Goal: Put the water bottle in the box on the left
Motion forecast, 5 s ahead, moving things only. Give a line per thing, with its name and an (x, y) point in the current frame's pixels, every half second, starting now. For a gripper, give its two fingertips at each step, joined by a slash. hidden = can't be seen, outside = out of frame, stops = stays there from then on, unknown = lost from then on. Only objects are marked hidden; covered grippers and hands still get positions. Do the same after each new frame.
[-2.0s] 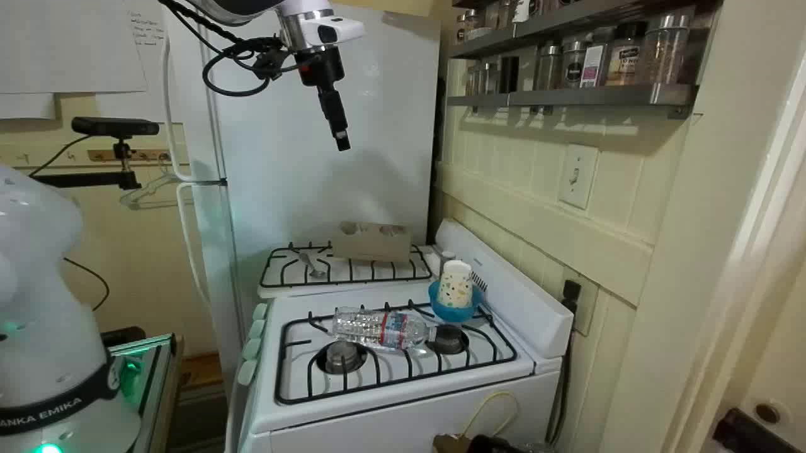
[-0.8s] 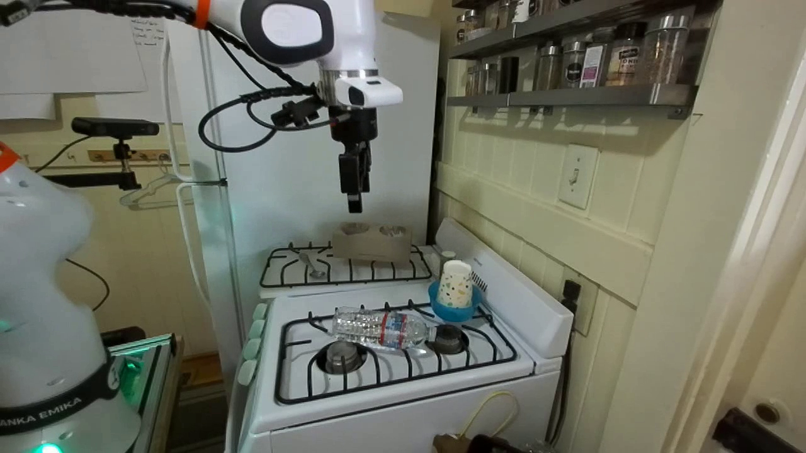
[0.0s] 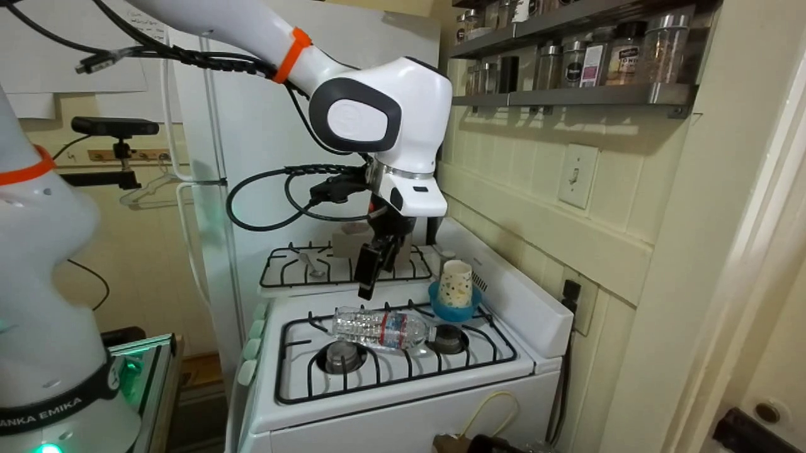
gripper: (365, 299)/(384, 273) (374, 334)/(396, 300) (417, 357)/(435, 322) (432, 350)/(447, 315) (431, 341)/(443, 307) (432, 347)/(442, 313) (426, 347)/(433, 316) (427, 354)/(433, 327) (427, 348)/(431, 327) stops

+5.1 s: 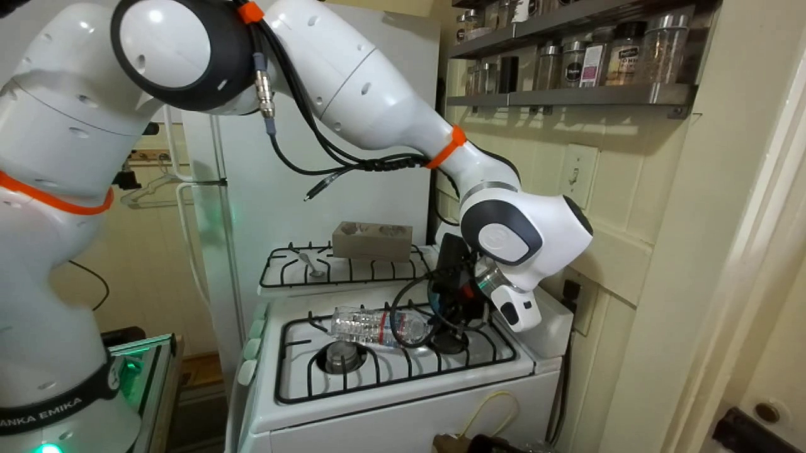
clear plastic water bottle: (379, 327) (380, 326) (398, 321) (428, 281) (424, 242) (402, 223) (392, 214) (396, 205) (398, 196) (387, 190) (386, 196)
blue bowl: (453, 298) (453, 298) (453, 298) (464, 300) stops
dotted paper cup: hidden hidden (455, 283) (473, 286) (483, 287) stops
gripper: (426, 347)/(430, 328) (425, 346)/(428, 334) (448, 330)/(449, 318) (462, 256)/(459, 244) (434, 216)/(429, 205) (412, 192)/(405, 183) (408, 189)/(401, 181) (410, 183)/(402, 177) (409, 161)/(399, 158) (397, 156)/(386, 153) (396, 164)/(386, 161)

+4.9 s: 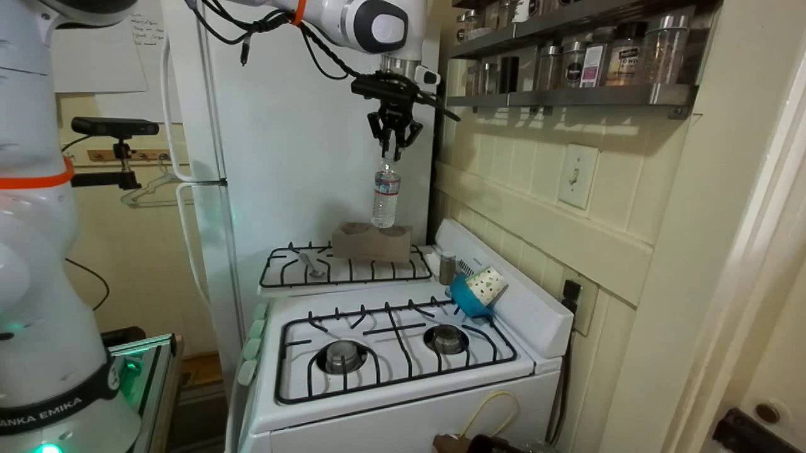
clear plastic water bottle: (385, 195) (391, 204) (395, 201) (395, 207) (392, 208) (394, 211) (391, 214) (390, 218) (388, 222) stops
gripper: (397, 162)/(386, 159) (401, 172)/(390, 170) (405, 168)/(395, 166) (405, 175)/(395, 173) (402, 177)/(392, 175) (402, 181)/(392, 179) (399, 184)/(389, 183) (397, 188)/(387, 187) (396, 192)/(386, 191) (395, 195)/(385, 194) (405, 188)/(380, 185)

